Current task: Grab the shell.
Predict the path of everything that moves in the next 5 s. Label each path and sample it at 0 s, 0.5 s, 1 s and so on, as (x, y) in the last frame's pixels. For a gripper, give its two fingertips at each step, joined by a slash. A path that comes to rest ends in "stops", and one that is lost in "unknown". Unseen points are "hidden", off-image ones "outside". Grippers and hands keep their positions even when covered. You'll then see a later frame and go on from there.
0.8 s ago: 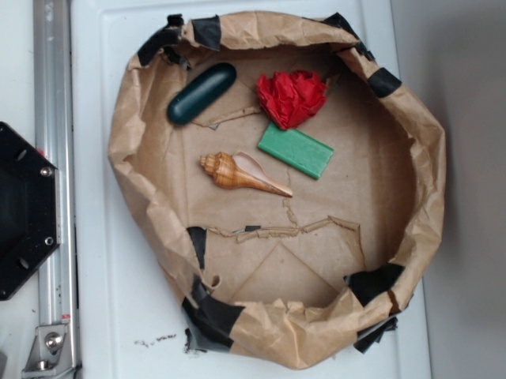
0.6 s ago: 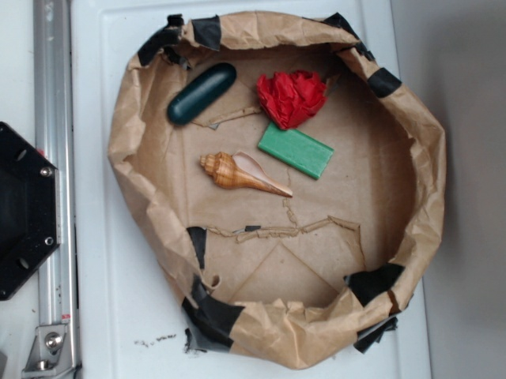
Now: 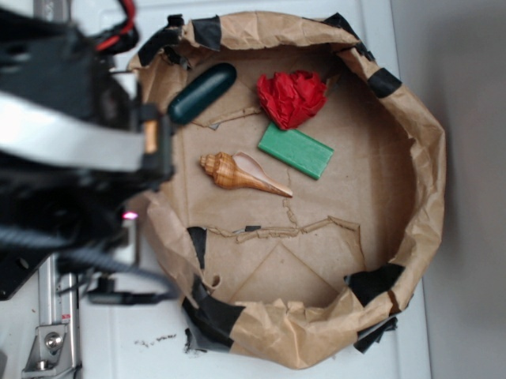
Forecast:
orange spiral shell: (241, 174) (241, 174) (241, 174) (245, 187) (241, 191) (237, 180) (240, 174) (238, 175) (236, 180) (226, 182) (213, 173)
green rectangular block: (295, 150) (295, 150) (295, 150) (312, 151) (322, 152) stops
black robot gripper: (128, 231)/(126, 85) (221, 214)/(221, 98) (221, 223)/(226, 113) (247, 216)/(255, 151) (255, 208)/(264, 171) (231, 221)/(238, 138) (219, 226)/(223, 108) (233, 216)/(238, 118) (241, 209)/(249, 146) (231, 201)/(238, 166) (221, 195)/(229, 159)

